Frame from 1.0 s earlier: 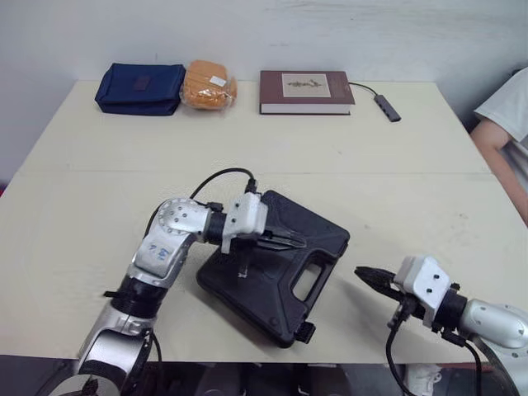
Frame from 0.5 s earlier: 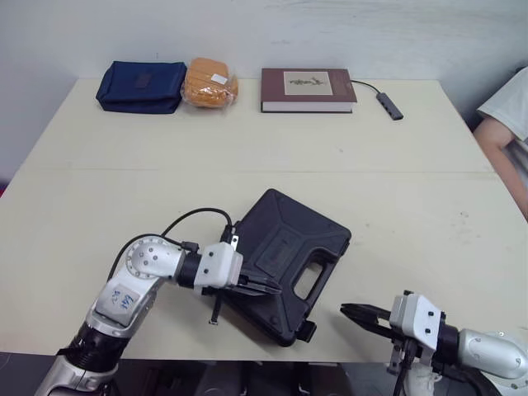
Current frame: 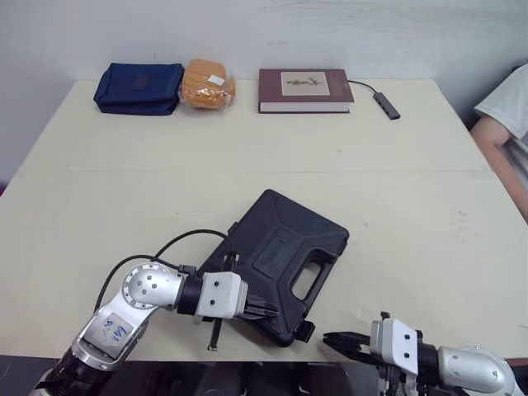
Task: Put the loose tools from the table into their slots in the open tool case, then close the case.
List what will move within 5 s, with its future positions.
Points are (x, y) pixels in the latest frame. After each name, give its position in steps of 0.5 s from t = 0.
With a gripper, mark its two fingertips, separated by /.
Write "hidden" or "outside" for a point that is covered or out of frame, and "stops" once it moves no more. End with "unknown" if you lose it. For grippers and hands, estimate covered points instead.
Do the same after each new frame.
left gripper: (279, 310)/(278, 314) (284, 309)/(284, 313) (290, 309)/(289, 312) (290, 309)/(289, 312) (289, 309)/(288, 313) (286, 309)/(285, 312) (287, 309)/(287, 313) (288, 309)/(287, 313) (288, 309)/(287, 313) (285, 306)/(285, 310) (255, 289)/(257, 295)
right gripper: (323, 334)/(323, 340) (311, 333)/(311, 338) (299, 331)/(299, 337) (293, 321)/(292, 327) (289, 308)/(288, 314) (312, 332)/(311, 339) (297, 323)/(296, 329) (297, 326)/(296, 332) (294, 328)/(293, 334) (296, 325)/(295, 332) (327, 312)/(324, 321)

